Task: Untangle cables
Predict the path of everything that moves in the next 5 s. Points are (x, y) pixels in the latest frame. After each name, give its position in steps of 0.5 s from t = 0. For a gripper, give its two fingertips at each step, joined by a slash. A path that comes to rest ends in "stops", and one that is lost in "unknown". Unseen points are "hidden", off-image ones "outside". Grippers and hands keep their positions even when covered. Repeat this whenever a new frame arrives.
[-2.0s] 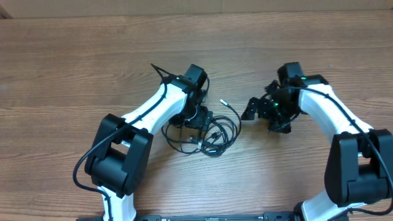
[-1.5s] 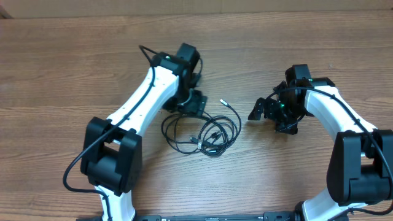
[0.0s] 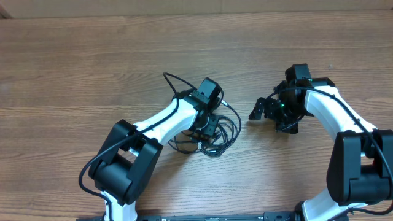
black cable with silver plugs: (206, 131) (208, 125) (206, 113) (198, 106) (185, 113) (167, 130) (164, 133) (161, 135) stops
black cable with white tag: (204, 136) (204, 130) (204, 122) (206, 121) stops
robot's left gripper: (203, 128)/(209, 130) (207, 120)/(207, 120) (210, 104)/(210, 104) (201, 104)/(201, 104) (159, 93)/(160, 93) (119, 102)/(122, 101) (136, 112)/(152, 109) (172, 116)/(187, 116) (174, 121)/(201, 121) (179, 113)/(205, 113) (187, 120)/(213, 121)
robot's right gripper: (251, 118)/(275, 128) (242, 118)/(263, 126) (235, 114)/(251, 121) (228, 119)/(254, 127) (237, 117)/(263, 125) (243, 115)/(269, 124) (243, 115)/(269, 124) (240, 122)/(241, 122) (227, 118)/(251, 125) stops

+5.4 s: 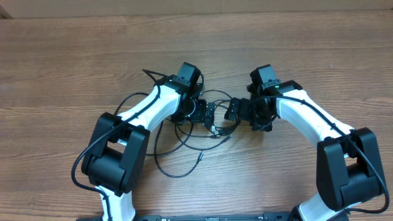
robot's left gripper: (188, 119)/(213, 120) (192, 119)/(207, 119) (199, 120)/(199, 120) (198, 111)/(198, 111) (186, 101)/(209, 104) (182, 100)/(208, 104) stops
robot's right gripper: (227, 117)/(251, 125) (227, 117)/(251, 125) (224, 110)/(248, 117) (227, 117)/(228, 117) (223, 108)/(236, 111) (230, 108)/(243, 113) (238, 113)/(257, 122) (222, 119)/(232, 123) (225, 122)/(225, 122) (228, 128)/(234, 130) (228, 111)/(234, 113)

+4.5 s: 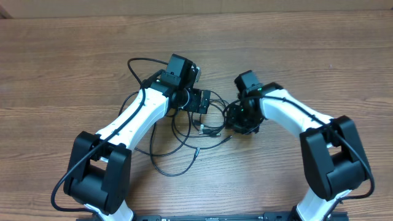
robot's left gripper: (182, 100)/(208, 104) (182, 100)/(208, 104) (182, 100)/(208, 104) (178, 100)/(205, 104) (178, 100)/(204, 103) (172, 101)/(199, 103) (164, 101)/(192, 100) (166, 101)/(193, 101) (196, 107)/(203, 107) (213, 115)/(223, 116) (214, 122)/(214, 122)
robot's right gripper: (228, 128)/(234, 130) (228, 111)/(234, 113) (228, 123)/(229, 124) (212, 131)/(219, 133) (215, 123)/(221, 126) (211, 131)/(211, 131) (201, 125)/(204, 125) (206, 118)/(222, 122) (247, 105)/(271, 118) (256, 102)/(279, 117) (256, 102)/(279, 116)

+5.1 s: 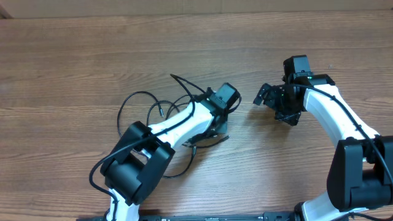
robot's left gripper: (210, 124)/(210, 124) (188, 109)/(194, 109) (188, 109)/(201, 109) (217, 100)/(223, 100) (209, 100)/(215, 99) (207, 103)/(212, 102) (211, 103)/(216, 102) (216, 109)/(221, 108) (217, 109)/(225, 108) (220, 109)/(225, 108) (221, 111)/(225, 110)

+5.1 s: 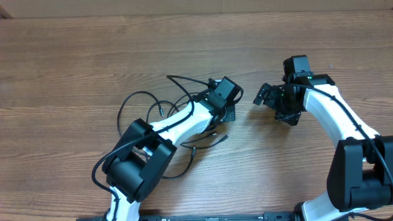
robot's left gripper: (221, 111)/(225, 111) (219, 111)/(224, 111) (220, 111)/(224, 111) (220, 112)/(223, 112) (219, 113)/(219, 113) (207, 121)/(216, 121) (216, 125)/(220, 125) (213, 125)/(215, 126) (214, 123)/(217, 123) (214, 123)/(214, 123) (213, 120)/(213, 120)

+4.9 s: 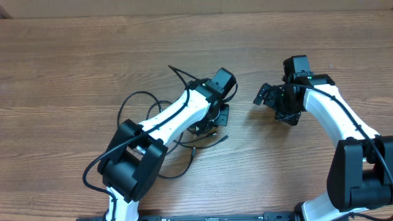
robot's left gripper: (214, 121)/(214, 121) (209, 121)/(209, 121) (203, 113)/(203, 113) (206, 111)/(206, 111) (206, 111)/(206, 111) (205, 112)/(206, 112) (206, 112)/(206, 112) (197, 112)/(197, 112) (174, 84)/(174, 84) (168, 94)/(168, 94) (175, 108)/(175, 108)
robot's right gripper: (256, 102)/(279, 116) (256, 102)/(279, 116) (240, 109)/(247, 113) (215, 110)/(223, 114) (212, 110)/(220, 116) (217, 108)/(228, 114) (216, 112)/(224, 116) (226, 116)/(235, 121) (228, 116)/(237, 122) (219, 116)/(235, 124) (200, 111)/(208, 117)

